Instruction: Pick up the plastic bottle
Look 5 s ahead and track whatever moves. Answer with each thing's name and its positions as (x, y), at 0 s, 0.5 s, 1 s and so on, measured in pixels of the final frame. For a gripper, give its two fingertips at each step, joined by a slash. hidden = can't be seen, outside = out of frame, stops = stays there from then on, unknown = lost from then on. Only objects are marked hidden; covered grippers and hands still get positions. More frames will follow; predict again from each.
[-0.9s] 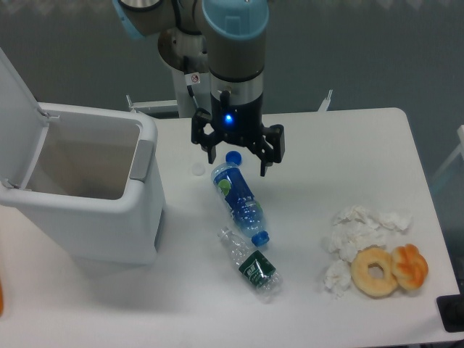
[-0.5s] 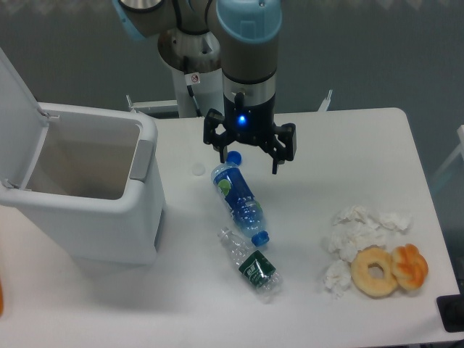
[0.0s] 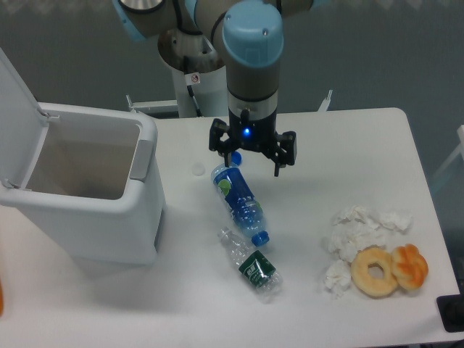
gripper: (274, 171)/(229, 162) (275, 182)/(231, 179) (290, 221)/(248, 230) (293, 247)/(251, 259) (291, 257)/(251, 269) (293, 267)/(254, 278) (295, 272)/(257, 283) (292, 274)/(254, 285) (292, 276)/(254, 287) (288, 278)/(250, 289) (284, 278)/(249, 288)

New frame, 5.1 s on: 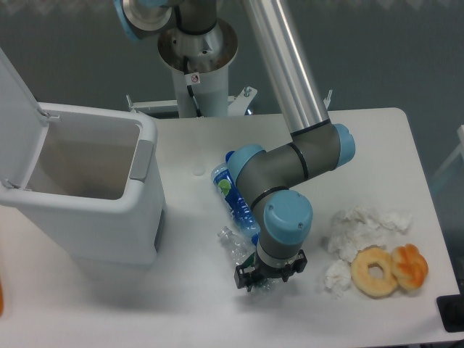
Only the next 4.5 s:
clear plastic bottle with green label: (252, 264) (252, 261) (254, 260) (254, 260) (256, 261) (262, 259) (272, 251) (282, 235) (302, 202) (315, 194)
blue plastic bottle: (240, 202) (241, 202) (262, 183) (268, 167) (267, 162) stops
gripper: (283, 278)/(249, 287) (278, 277)/(250, 285) (277, 277)/(251, 284) (278, 277)/(252, 285) (278, 278)/(252, 285) (282, 278)/(256, 282) (289, 270)/(259, 271) (295, 258)/(263, 252) (321, 225)/(290, 219) (335, 217)/(303, 212)

